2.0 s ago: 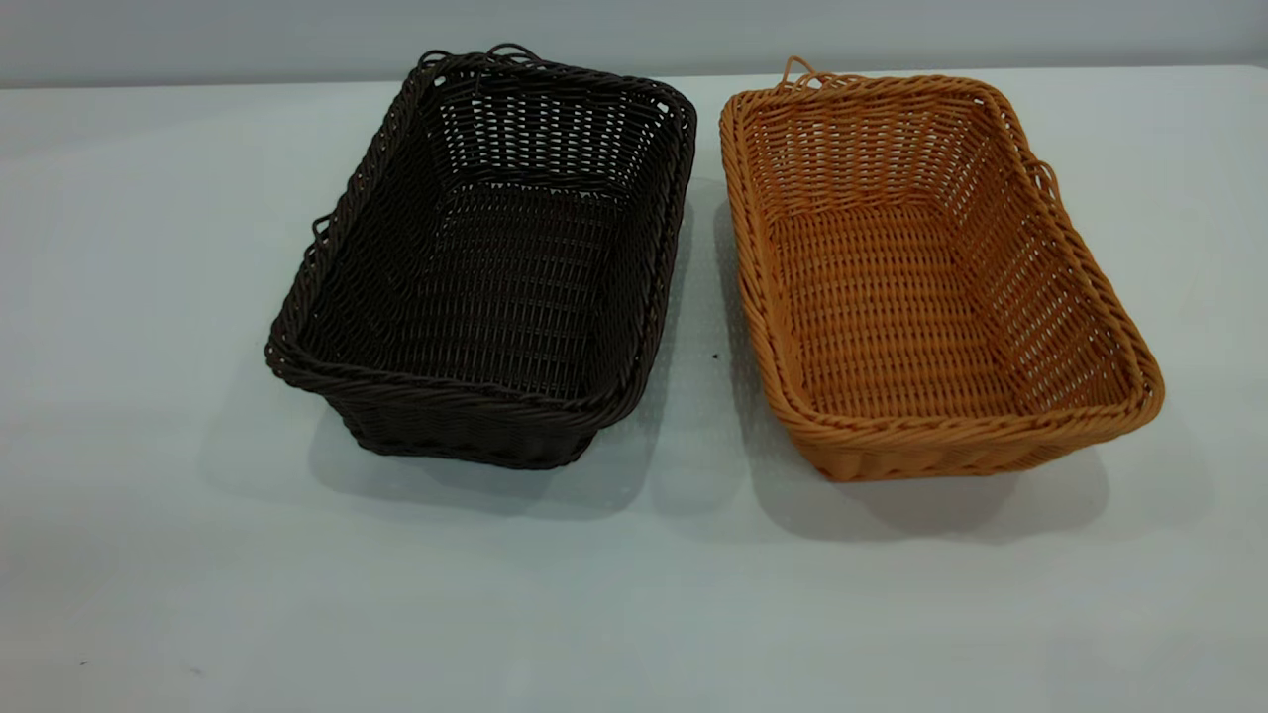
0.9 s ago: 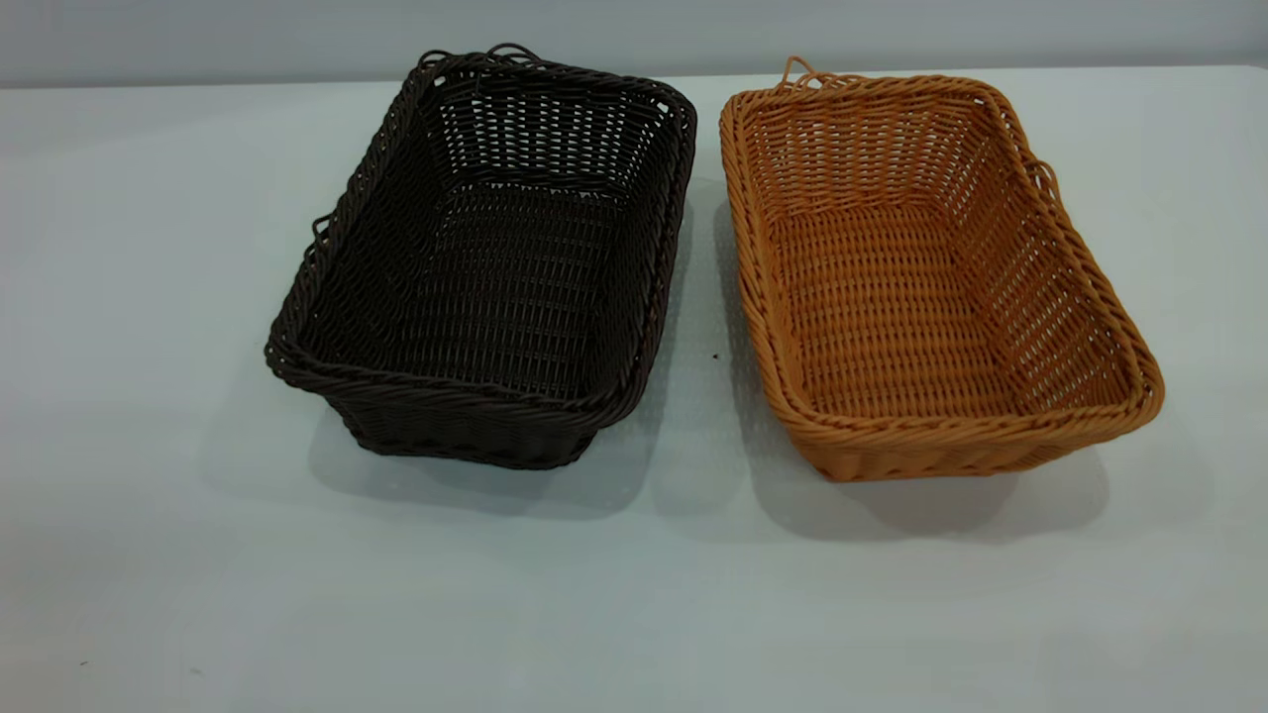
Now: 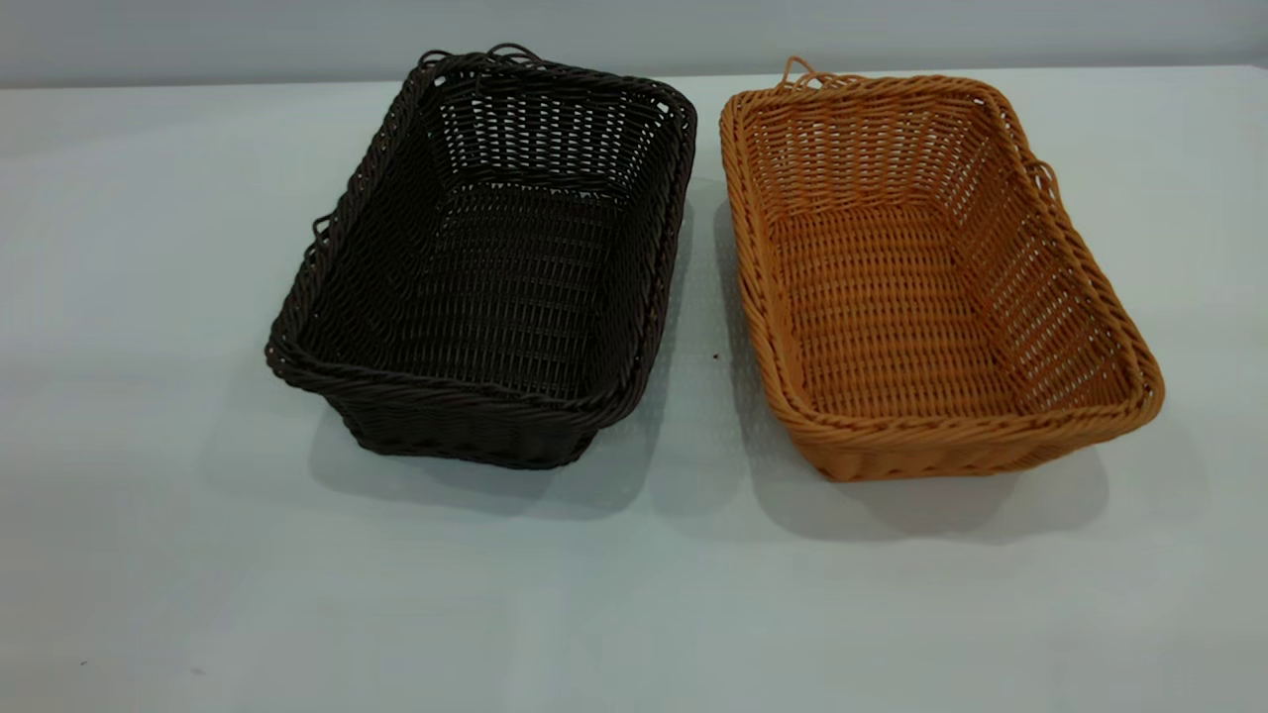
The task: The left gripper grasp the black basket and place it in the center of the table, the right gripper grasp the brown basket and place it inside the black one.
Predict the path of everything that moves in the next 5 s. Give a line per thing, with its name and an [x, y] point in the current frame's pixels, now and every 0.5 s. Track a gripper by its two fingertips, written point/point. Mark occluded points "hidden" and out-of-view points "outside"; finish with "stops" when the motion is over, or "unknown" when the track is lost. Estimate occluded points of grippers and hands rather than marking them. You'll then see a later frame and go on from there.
black wicker basket: [489, 263] [489, 263] [489, 263] [489, 263] [489, 263] [489, 263] [482, 266] [455, 272] [465, 287] [546, 315] [581, 318]
brown wicker basket: [925, 277] [925, 277] [925, 277] [925, 277] [925, 277] [925, 277] [919, 273] [913, 202] [926, 71] [944, 12] [944, 0]
robot's left gripper: outside outside outside outside outside/[59, 106] [269, 175]/[343, 182] [347, 299]/[382, 304] [309, 272]/[318, 277] [400, 212]/[404, 220] [546, 197]/[545, 208] [562, 184]/[563, 212]
robot's right gripper: outside [1138, 285]/[1237, 356] [763, 379]/[833, 481] [861, 402]/[908, 489] [919, 441]/[953, 519] [918, 441]/[953, 519] [926, 460]/[944, 499] [966, 359]/[970, 369] [1056, 201]/[1061, 213] outside outside

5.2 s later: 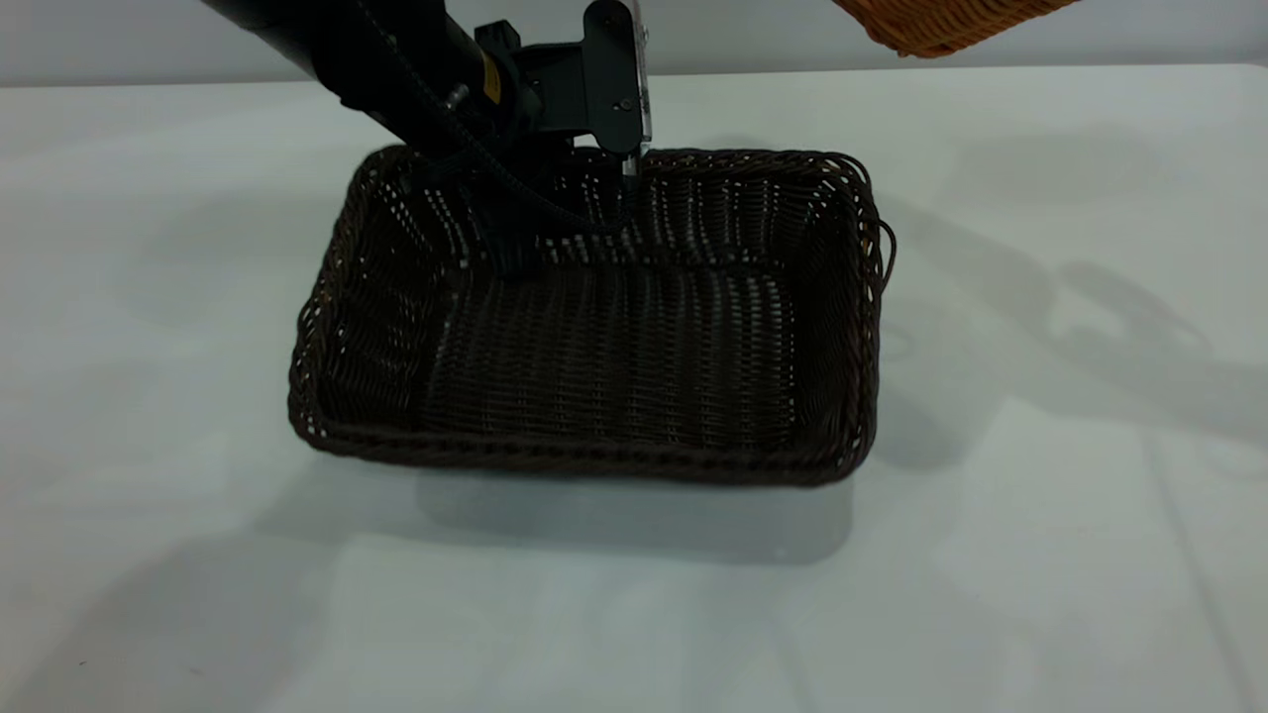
brown wicker basket: [943, 0] [875, 23] [807, 46] [579, 178] [565, 244] [569, 256] stops
robot's left gripper: [568, 179]/[573, 229] [546, 86]/[555, 151] outside outside outside outside outside outside outside outside outside
robot's right gripper: outside outside [1036, 76]/[1042, 89] [832, 205]/[843, 211] [813, 273]/[828, 279] [782, 256]/[868, 280] [881, 30]/[959, 40] outside outside outside outside

